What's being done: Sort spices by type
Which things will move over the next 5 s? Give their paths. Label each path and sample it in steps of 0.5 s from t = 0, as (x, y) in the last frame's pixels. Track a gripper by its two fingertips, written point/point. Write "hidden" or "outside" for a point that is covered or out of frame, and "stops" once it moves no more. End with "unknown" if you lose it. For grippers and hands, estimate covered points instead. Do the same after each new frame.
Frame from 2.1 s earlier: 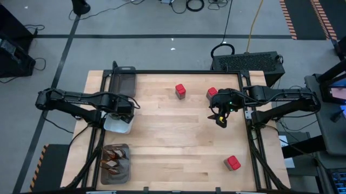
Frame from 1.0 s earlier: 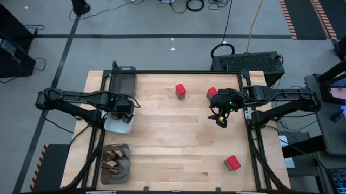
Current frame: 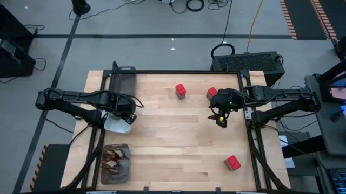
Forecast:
robot's left gripper: (126, 113)/(128, 115) (126, 112)/(129, 114) (124, 109)/(132, 113) (123, 110)/(132, 115) (123, 112)/(132, 116) (121, 113)/(128, 117) (120, 112)/(127, 115) (120, 110)/(127, 114) (119, 112)/(128, 116) (119, 109)/(128, 114) (121, 108)/(130, 112)

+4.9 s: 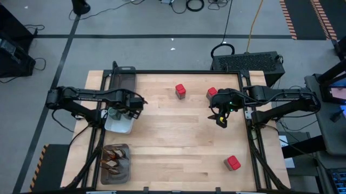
robot's left gripper: (122, 108)/(131, 112) (120, 108)/(129, 112) (120, 109)/(129, 112) (120, 105)/(129, 108) (137, 92)/(146, 96) (147, 92)/(153, 99) (152, 92)/(156, 100) (149, 75)/(154, 81) (150, 67)/(155, 71) (148, 70)/(152, 76) (146, 77)/(150, 83)
robot's right gripper: (208, 118)/(209, 108) (208, 118)/(209, 108) (208, 118)/(209, 108) (208, 118)/(209, 108) (206, 117)/(207, 107) (197, 103)/(202, 96) (191, 103)/(197, 98) (190, 93)/(196, 87) (187, 86)/(193, 81) (187, 94)/(193, 90) (186, 99)/(189, 96)

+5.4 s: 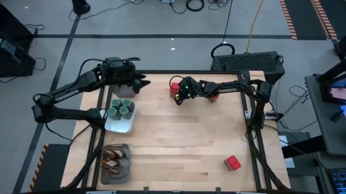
robot's left gripper: (146, 77)/(150, 82) (146, 78)/(151, 83) (146, 78)/(151, 83) (145, 81)/(150, 86) (144, 80)/(150, 84) (145, 80)/(151, 84) (162, 86)/(167, 93) (167, 84)/(173, 92) stops
robot's right gripper: (176, 94)/(176, 94) (183, 95)/(183, 95) (176, 92)/(176, 92) (184, 93)/(184, 93) (173, 92)/(173, 92) (176, 91)/(176, 91) (196, 80)/(196, 80) (208, 82)/(208, 82) stops

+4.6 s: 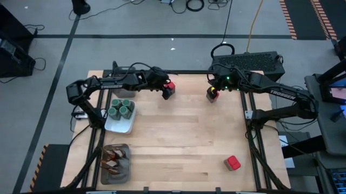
red-capped spice jar: (170, 89) (170, 89) (170, 89) (170, 89) (171, 89) (171, 89) (148, 74) (136, 74) (126, 74) stops
robot's left gripper: (168, 82)/(173, 89) (167, 83)/(172, 90) (166, 83)/(172, 89) (166, 88)/(171, 94) (168, 86)/(173, 92) (170, 88)/(174, 92) (147, 74)/(153, 76) (123, 70)/(130, 71) (120, 77)/(127, 77) (118, 77)/(125, 77) (119, 74)/(126, 74)
robot's right gripper: (208, 82)/(208, 82) (208, 81)/(208, 81) (208, 82)/(208, 82) (209, 82)/(209, 82) (210, 84)/(210, 84) (210, 84)/(210, 84) (205, 81)/(205, 81) (200, 85)/(200, 85) (199, 88)/(199, 88) (199, 89)/(199, 89) (198, 93)/(198, 93)

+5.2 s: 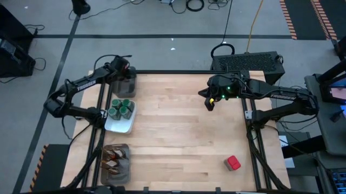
red-capped spice jar: (126, 73) (129, 80) (130, 81) (130, 81) (130, 80) hidden hidden hidden (129, 76) stops
red-capped spice jar: hidden hidden hidden hidden hidden hidden (212, 95) (212, 95) (212, 95) (209, 96) (199, 99)
robot's left gripper: (123, 74)/(129, 74) (126, 76)/(132, 75) (127, 76)/(133, 75) (126, 76)/(135, 75) (126, 74)/(135, 74) (123, 62)/(132, 62) (152, 63)/(159, 67) (169, 80)/(173, 87) stops
robot's right gripper: (198, 93)/(198, 93) (198, 93)/(198, 93) (198, 93)/(198, 93) (198, 93)/(198, 93) (198, 91)/(198, 91) (198, 89)/(198, 89) (203, 84)/(203, 84) (216, 82)/(219, 81) (225, 88)/(225, 88) (214, 94)/(214, 94) (199, 100)/(199, 100)

